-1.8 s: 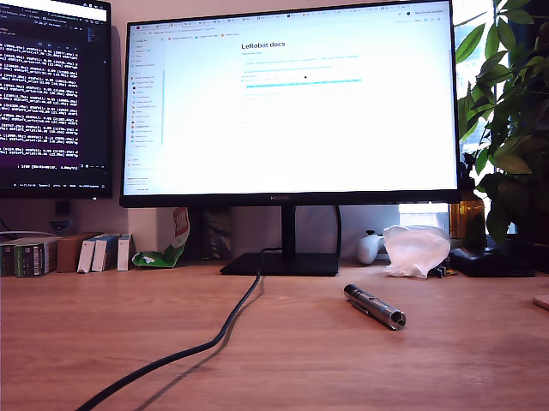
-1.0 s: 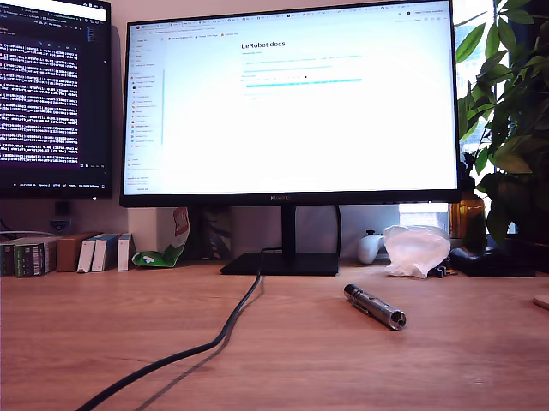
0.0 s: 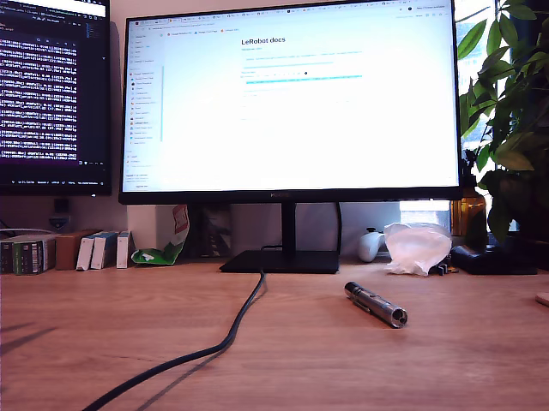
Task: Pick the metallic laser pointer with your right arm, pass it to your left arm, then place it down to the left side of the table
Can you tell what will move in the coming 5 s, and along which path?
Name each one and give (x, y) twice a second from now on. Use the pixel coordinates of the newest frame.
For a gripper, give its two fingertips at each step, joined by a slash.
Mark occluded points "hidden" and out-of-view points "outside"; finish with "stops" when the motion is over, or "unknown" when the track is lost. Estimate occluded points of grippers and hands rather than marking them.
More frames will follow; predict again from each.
metallic laser pointer: (376, 305) (376, 305) (376, 305) (376, 305) (376, 305) (376, 305) (376, 305) (376, 305) (370, 304) (364, 304) (363, 304)
left gripper: outside (22, 133)/(16, 140) (49, 187)/(42, 194) (77, 227)/(68, 234) (88, 225)/(78, 232) stops
right gripper: outside (470, 164)/(506, 180) (434, 200)/(472, 213) (390, 252)/(430, 261) (392, 295)/(432, 300) (385, 299)/(425, 303) (378, 300)/(417, 304) (369, 297)/(407, 302) (360, 299)/(389, 304) (360, 303)/(379, 304) (362, 304)/(383, 306)

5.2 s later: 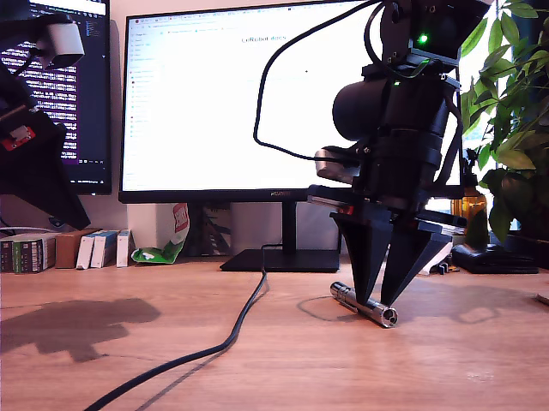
metallic laser pointer: (364, 304) (358, 304) (312, 239) (258, 74) hidden hidden hidden hidden hidden hidden hidden
left gripper: (90, 223)/(81, 230) (91, 222)/(81, 229) (118, 187)/(105, 198) (137, 64)/(128, 68) (146, 9)/(133, 8) outside outside outside outside outside outside
right gripper: (362, 305)/(386, 307) (362, 314)/(383, 309) (317, 241)/(334, 241) (263, 71)/(282, 79) outside outside outside outside outside outside outside

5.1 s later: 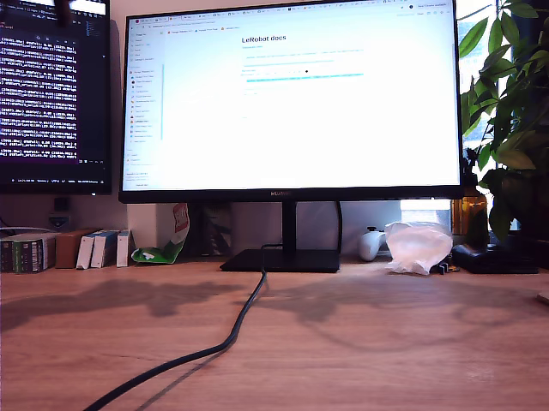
metallic laser pointer: hidden (66, 73) (30, 162) (4, 233) (5, 261) (3, 279) (13, 281) (14, 299) (16, 308) (21, 304) (21, 304)
left gripper: outside (83, 73)/(82, 88) (43, 162)/(45, 182) (3, 233)/(0, 252) (3, 276)/(0, 298) (0, 288)/(0, 311) (6, 292)/(2, 317) (9, 298)/(1, 322) (29, 267)/(20, 283) (62, 211)/(53, 216) (119, 95)/(112, 101)
right gripper: outside (238, 14)/(245, 21) (256, 16)/(265, 25) (244, 3)/(252, 11) (234, 0)/(241, 6) (234, 0)/(241, 6) (234, 0)/(241, 6) (234, 0)/(241, 7) (247, 7)/(255, 15) (269, 20)/(277, 27) (357, 30)/(362, 34)

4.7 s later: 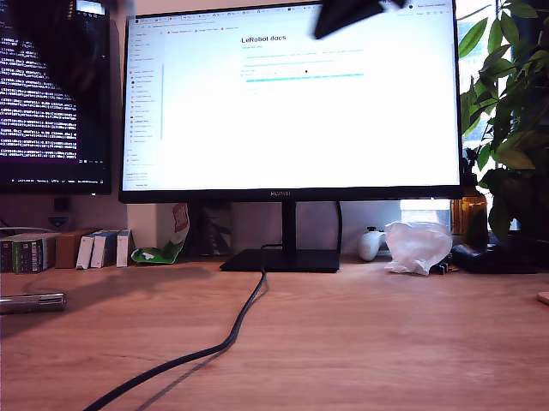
metallic laser pointer: (21, 304) (21, 304) (21, 304) (21, 304) (21, 304) (21, 304) (21, 304) (21, 305) (25, 311) stops
left gripper: (108, 127)/(100, 134) (128, 68)/(123, 73) outside outside outside outside outside outside outside outside outside
right gripper: (312, 33)/(317, 39) (395, 27)/(399, 31) outside outside outside outside outside outside outside outside outside

